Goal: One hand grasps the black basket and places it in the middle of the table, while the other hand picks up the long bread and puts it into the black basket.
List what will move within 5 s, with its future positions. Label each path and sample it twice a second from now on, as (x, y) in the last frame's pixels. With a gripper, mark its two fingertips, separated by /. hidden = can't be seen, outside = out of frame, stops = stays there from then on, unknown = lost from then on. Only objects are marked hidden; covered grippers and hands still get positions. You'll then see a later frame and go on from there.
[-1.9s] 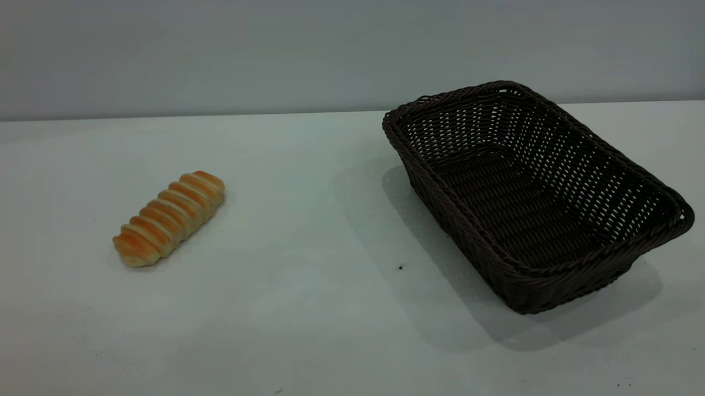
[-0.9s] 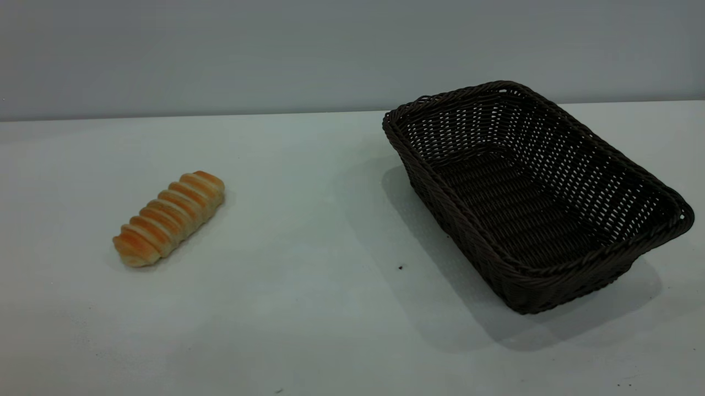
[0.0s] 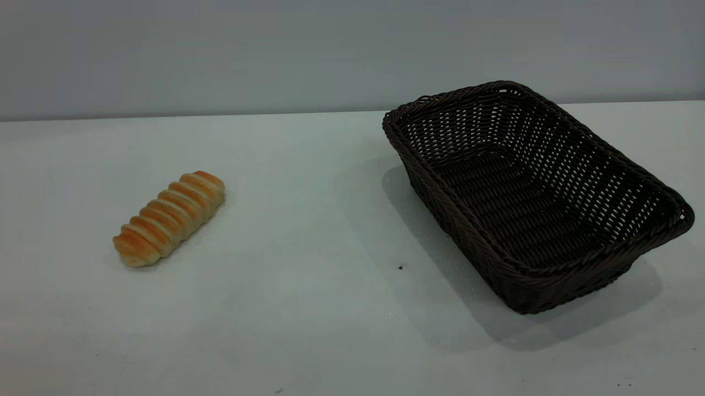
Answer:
black wicker basket: (533, 198) (533, 198) (533, 198) (533, 198) (533, 198) (533, 198) (533, 198) (533, 198) (533, 198) (530, 198) (467, 222)
robot's right gripper: outside outside outside (612, 198)/(656, 203) (633, 205)/(681, 228) (637, 229)/(683, 258) (626, 230)/(669, 259) (626, 220)/(667, 250) (626, 232)/(666, 263) (615, 259)/(641, 279) (595, 236)/(603, 240)

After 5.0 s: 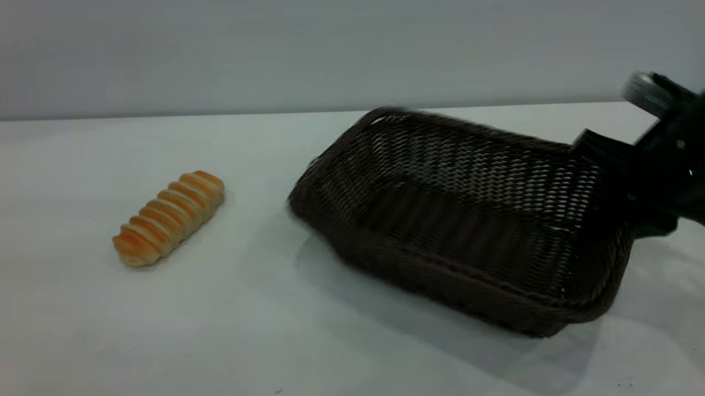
black wicker basket: (467, 222) (380, 242) (362, 252) (344, 261) (335, 266) stops
long striped bread: (170, 218) (170, 218) (170, 218) (170, 218) (170, 218) (170, 218) (170, 218) (170, 218) (164, 181) (156, 134) (178, 85)
robot's left gripper: outside outside outside outside outside outside (64, 143)/(102, 156) (138, 193)/(164, 212) (145, 222)/(169, 240) (152, 208)/(156, 210) (148, 77)/(151, 80)
robot's right gripper: (595, 236)/(603, 240) (503, 231)/(510, 233) (450, 229)/(463, 231) (463, 170)/(493, 179) (618, 29)/(653, 24) outside outside outside stops

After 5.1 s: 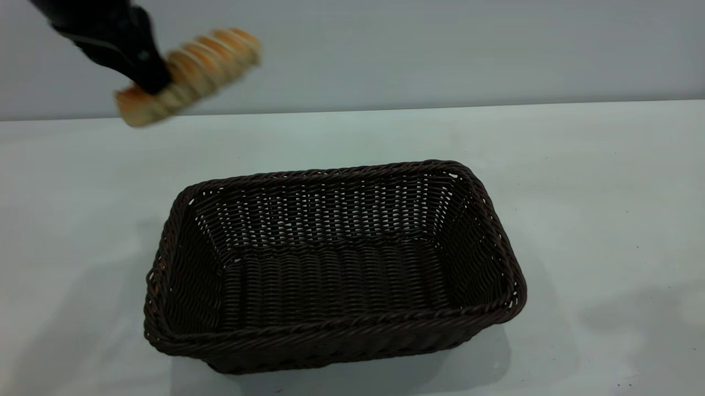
long striped bread: (188, 77) (323, 163) (355, 293) stops
robot's left gripper: (169, 84)/(171, 86) (297, 162)/(301, 165) (311, 152)/(339, 167) (134, 46)/(181, 73) outside outside outside outside outside outside outside

